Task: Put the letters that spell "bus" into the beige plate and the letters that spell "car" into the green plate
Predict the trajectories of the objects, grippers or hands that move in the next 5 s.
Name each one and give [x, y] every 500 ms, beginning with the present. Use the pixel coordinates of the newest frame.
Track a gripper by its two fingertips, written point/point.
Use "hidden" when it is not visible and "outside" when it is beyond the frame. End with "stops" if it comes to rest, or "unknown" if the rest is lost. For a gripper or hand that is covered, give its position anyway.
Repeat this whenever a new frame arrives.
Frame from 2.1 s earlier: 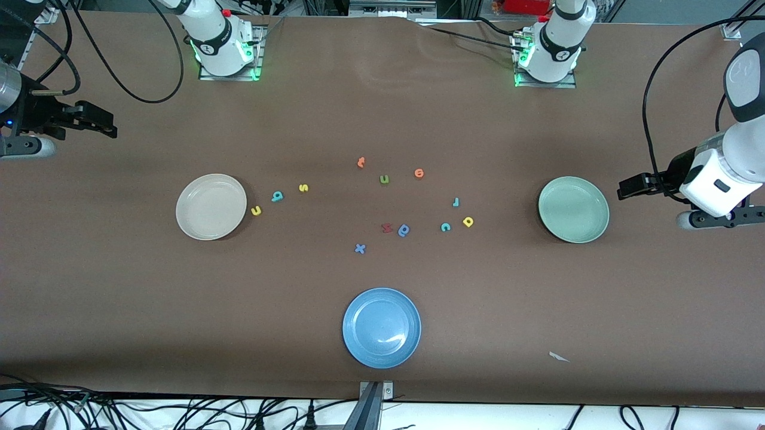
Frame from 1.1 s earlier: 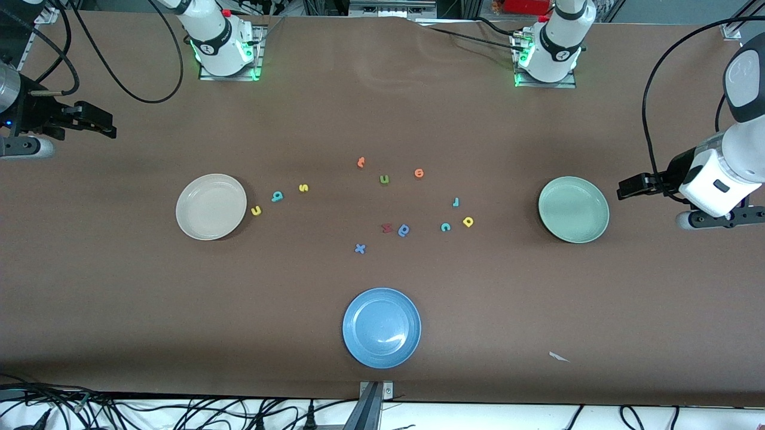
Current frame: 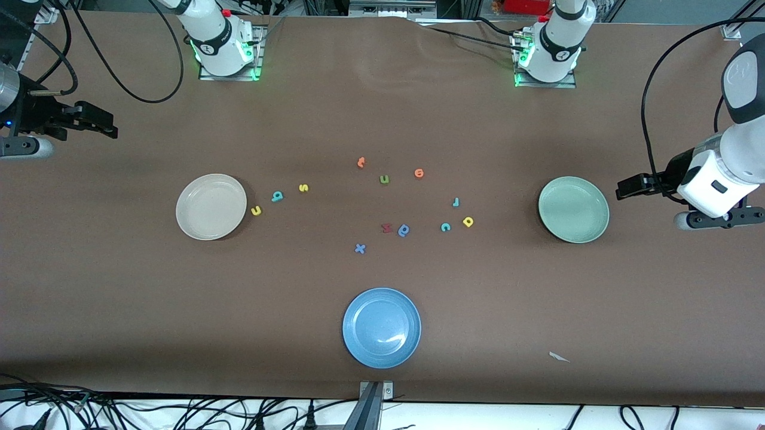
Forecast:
robot's left gripper: [619, 195]/[661, 191] [619, 195]/[660, 191] [618, 195]/[660, 191] [599, 198]/[639, 191] [551, 215]/[586, 201] [507, 228]/[534, 209] [480, 239]/[500, 216] [467, 239]/[483, 217] [461, 233]/[474, 213] [460, 229]/[472, 212] [462, 226]/[469, 215]
robot's right gripper: [68, 136]/[114, 134] [74, 142]/[119, 139] [74, 144]/[119, 141] [78, 152]/[122, 149] [120, 167]/[162, 160] [143, 183]/[183, 173] [168, 190]/[207, 180] [192, 199]/[229, 189] [214, 208]/[248, 199] [228, 217]/[261, 206] [240, 222]/[270, 209]

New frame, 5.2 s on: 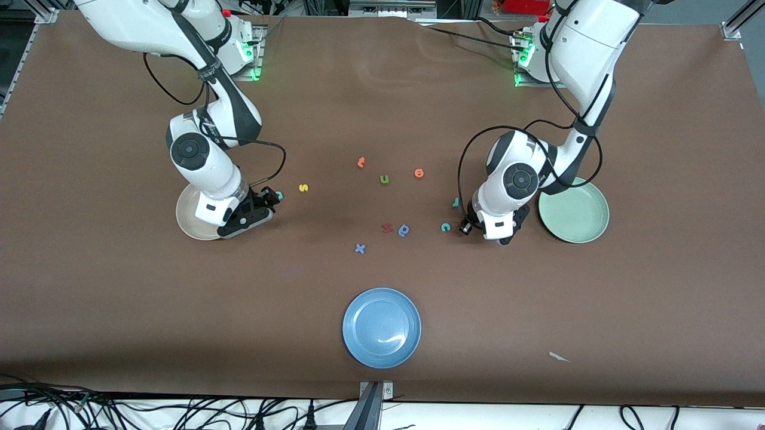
robot's left gripper: [463, 224]/[468, 217] [467, 226]/[472, 219] [517, 221]/[525, 215] [571, 218]/[579, 214] [568, 213]/[581, 208] [554, 220]/[584, 207] [506, 217]/[536, 204] [453, 208]/[482, 197] [448, 207]/[471, 198] [447, 206]/[466, 197] [446, 204]/[462, 197]
robot's right gripper: [242, 225]/[272, 211] [250, 233]/[279, 218] [254, 226]/[281, 210] [239, 226]/[266, 209] [240, 225]/[267, 209] [243, 223]/[269, 207] [246, 222]/[267, 209] [253, 220]/[261, 214] [245, 215]/[252, 210] [236, 210]/[244, 205] [212, 212]/[221, 207]

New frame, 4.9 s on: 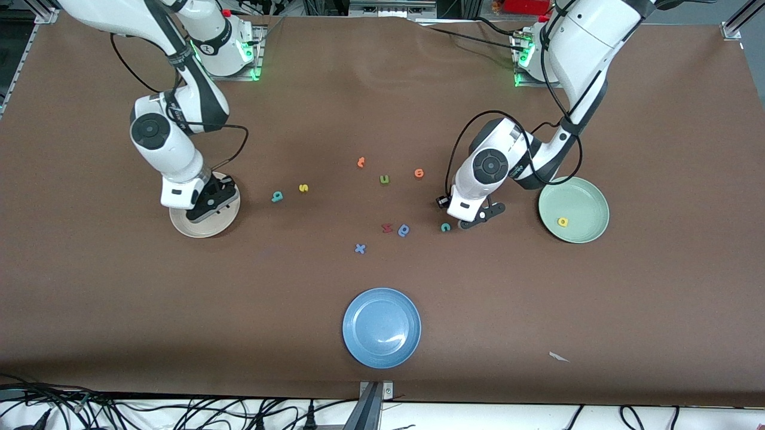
robot's left gripper: [445, 204]/[462, 196] [449, 204]/[462, 198] [452, 204]/[459, 200] [453, 204]/[459, 202] [474, 219]/[480, 216] [547, 220]/[553, 217] [588, 212]/[594, 210] [582, 213]/[602, 207] [547, 226]/[578, 214] [484, 241]/[510, 225] [451, 235]/[476, 219]
robot's right gripper: [218, 211]/[226, 207] [205, 216]/[227, 202] [221, 211]/[251, 197] [244, 206]/[273, 194] [259, 208]/[287, 196] [263, 209]/[291, 196] [264, 206]/[291, 194] [266, 203]/[291, 191] [268, 203]/[289, 193] [271, 202]/[287, 195] [274, 202]/[284, 197]

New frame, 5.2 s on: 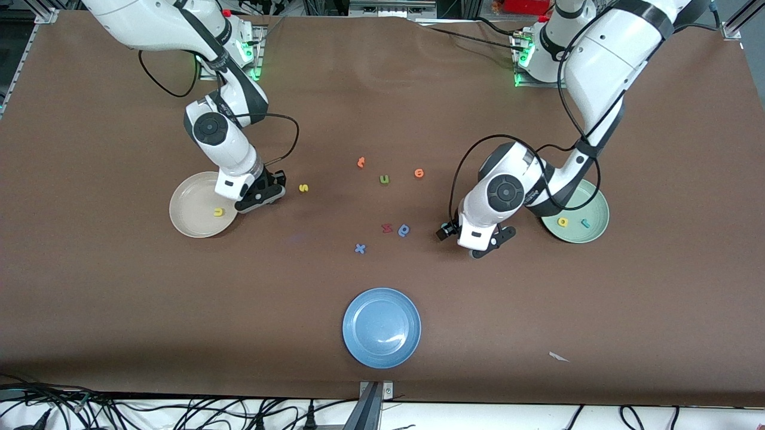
teal letter c: [446, 227] hidden hidden hidden hidden hidden hidden hidden [578, 227] stops
robot's left gripper: [444, 233]/[468, 218] [437, 229]/[460, 214] [439, 228]/[455, 218] [442, 226]/[449, 222] [452, 237]/[459, 232] [510, 235]/[519, 230] [568, 220]/[578, 216] [585, 208]/[594, 205] [579, 210]/[605, 201] [586, 225]/[621, 214] [622, 227]/[661, 213]
robot's right gripper: [267, 202]/[277, 197] [241, 202]/[252, 196] [210, 205]/[223, 198] [207, 205]/[227, 195] [234, 198]/[254, 190] [262, 196]/[283, 190] [289, 198]/[312, 193] [294, 196]/[315, 192] [297, 190]/[317, 186] stops

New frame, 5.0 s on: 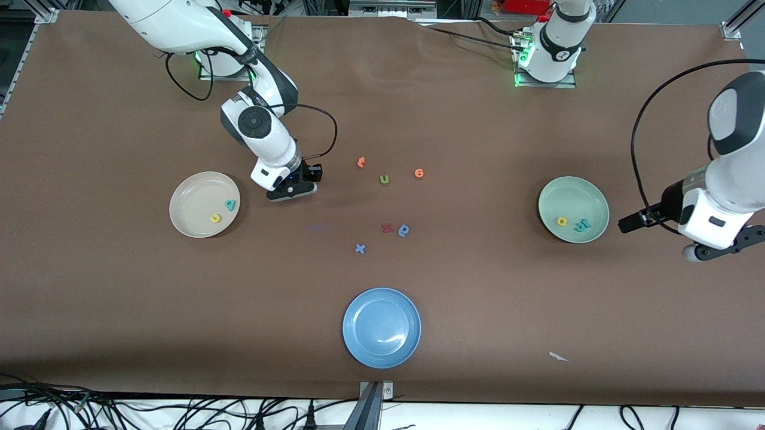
robot's left gripper: [622, 226]/[661, 213] [635, 216]/[678, 208] [628, 217]/[672, 211] [637, 211]/[682, 208] [630, 210]/[676, 209] [618, 208]/[664, 209] [612, 207]/[658, 208] stops
robot's right gripper: [301, 189]/[314, 186] [304, 189]/[312, 187] [303, 190]/[312, 188] [275, 191]/[284, 189] [216, 200]/[225, 197] [187, 204]/[208, 195] [177, 204]/[210, 192] [156, 195]/[192, 184] [118, 175]/[161, 164] [78, 154]/[126, 144] [66, 146]/[117, 136]

